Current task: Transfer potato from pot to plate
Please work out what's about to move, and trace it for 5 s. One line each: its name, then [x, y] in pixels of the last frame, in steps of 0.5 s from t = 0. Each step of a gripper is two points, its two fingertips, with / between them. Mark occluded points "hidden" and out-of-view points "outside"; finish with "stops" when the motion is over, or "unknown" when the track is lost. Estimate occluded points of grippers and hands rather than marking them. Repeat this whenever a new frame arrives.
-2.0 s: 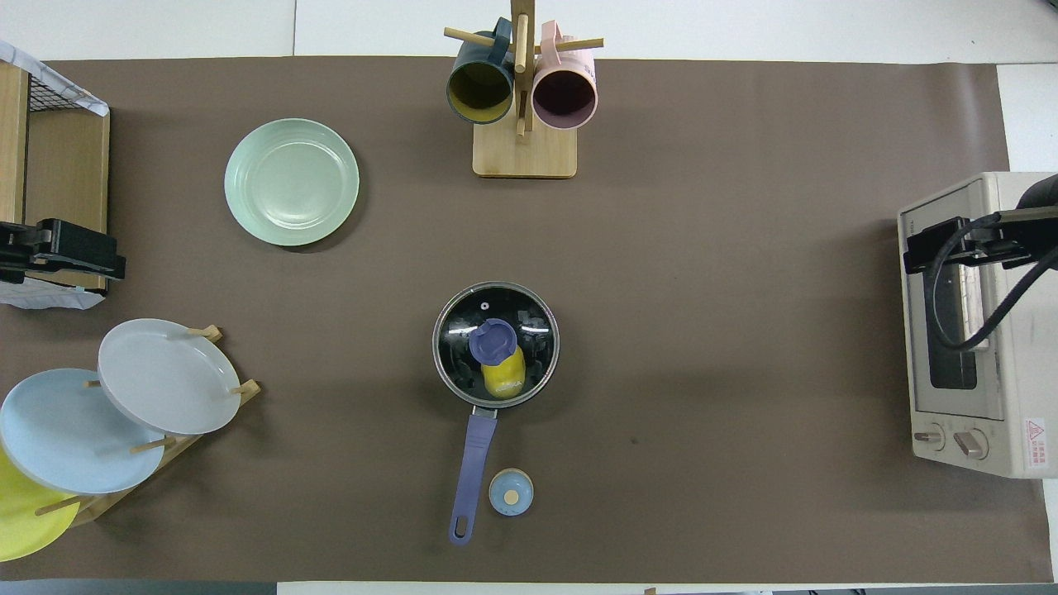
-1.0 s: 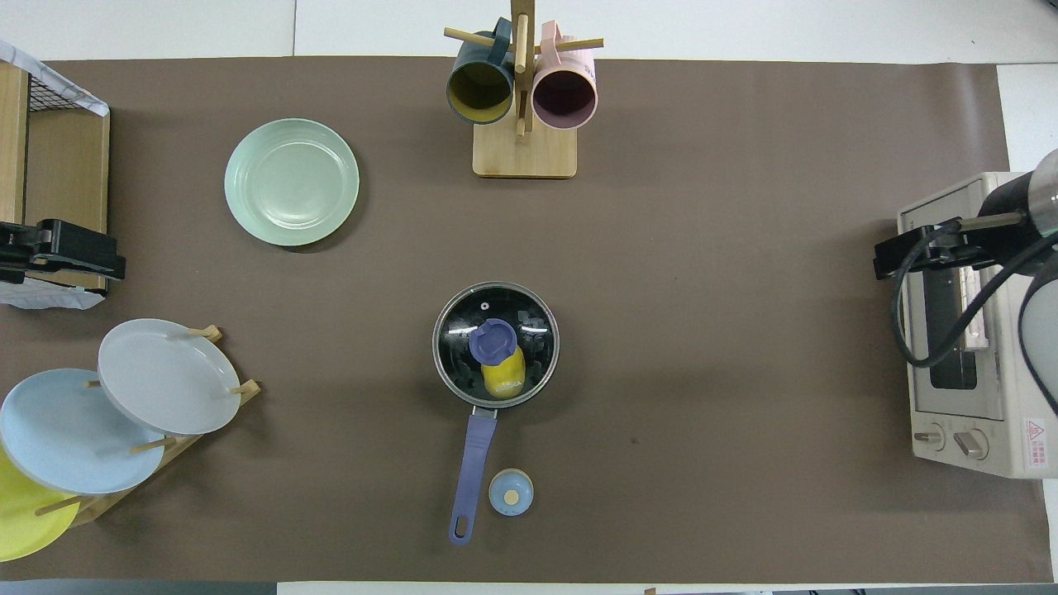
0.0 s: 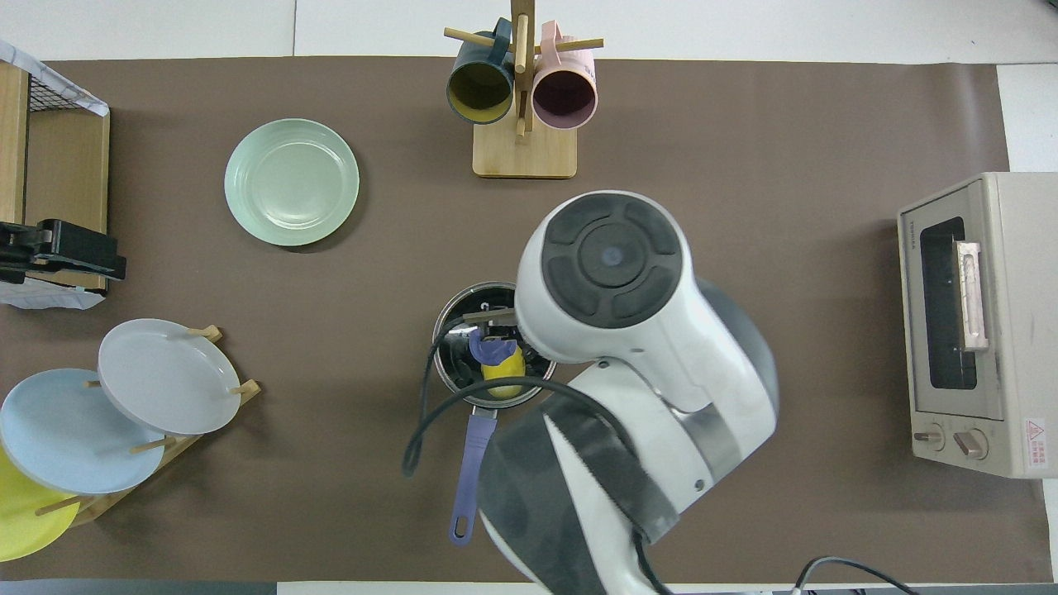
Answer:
glass lid with blue knob: [496, 344] [496, 344] [496, 344] [496, 344] [496, 344] [496, 344] [532, 317] [659, 264] [715, 264] [762, 272] [786, 277]
robot's left gripper: [114, 267]/[19, 272] [117, 268]/[23, 273] [118, 268]/[23, 273] [118, 268]/[24, 273] [118, 268]/[24, 273] [121, 269]/[27, 273] [158, 269]/[65, 268] [265, 270]/[176, 274] [392, 292]/[315, 310] [485, 317]/[418, 333] [517, 332]/[455, 346]
robot's right gripper: [568, 332]/[491, 337] [529, 337]/[458, 345] [525, 337]/[458, 349] [525, 338]/[460, 350] [518, 337]/[469, 348] [515, 336]/[471, 346] [547, 304]/[502, 317] [683, 247]/[639, 263] [781, 245]/[741, 262] [802, 257]/[766, 276] [814, 262]/[777, 279]

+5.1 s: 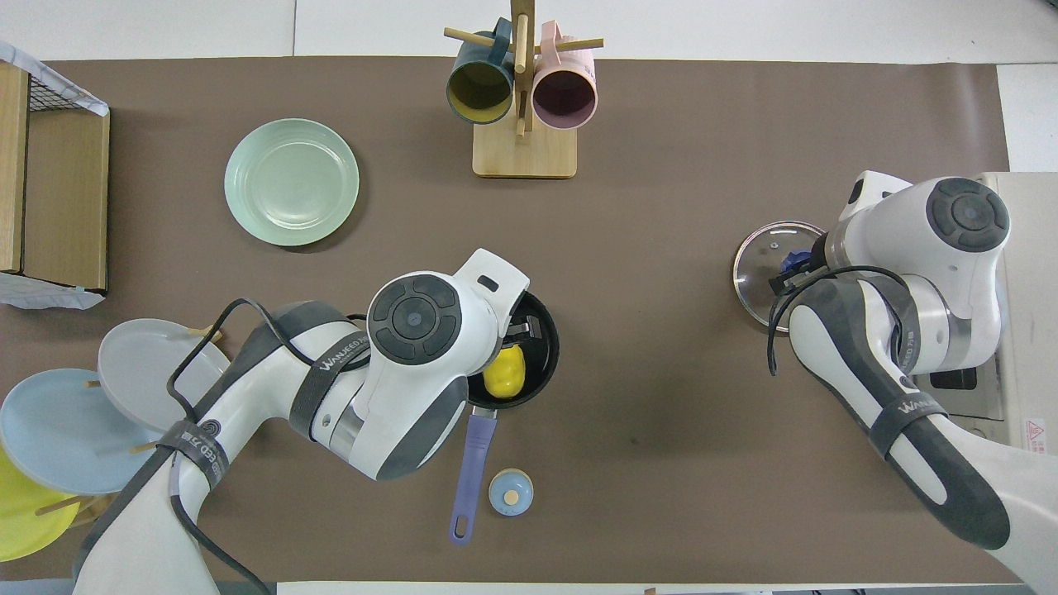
yellow potato: [503, 365] [503, 365] hidden hidden hidden [484, 340] [358, 242] [274, 179] [292, 175] stops
robot's left gripper: [518, 338]/[457, 351] [528, 357]/[468, 372] [534, 358]/[477, 376] [530, 358]/[481, 374] [522, 359]/[490, 369] [491, 321]/[455, 334] [349, 221]/[312, 234] [282, 169]/[249, 177] [297, 170]/[266, 176] [302, 169]/[264, 174] [272, 150]/[209, 159]
robot's right gripper: [816, 261]/[776, 281] [857, 231]/[795, 254] [957, 223]/[869, 227] [996, 255]/[903, 255] [991, 290]/[897, 292] [995, 277]/[902, 277] [1006, 275]/[913, 274] stops

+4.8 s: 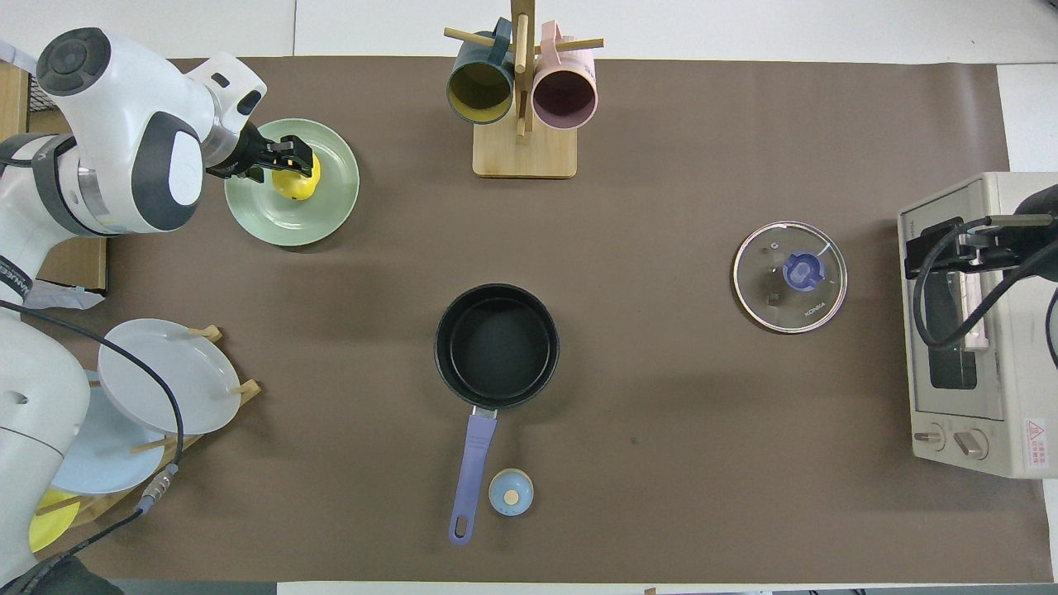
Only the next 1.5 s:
robot's left gripper: [303, 160]/[247, 168] [190, 160]/[114, 171] [114, 257]/[22, 264] [129, 288]/[39, 294]

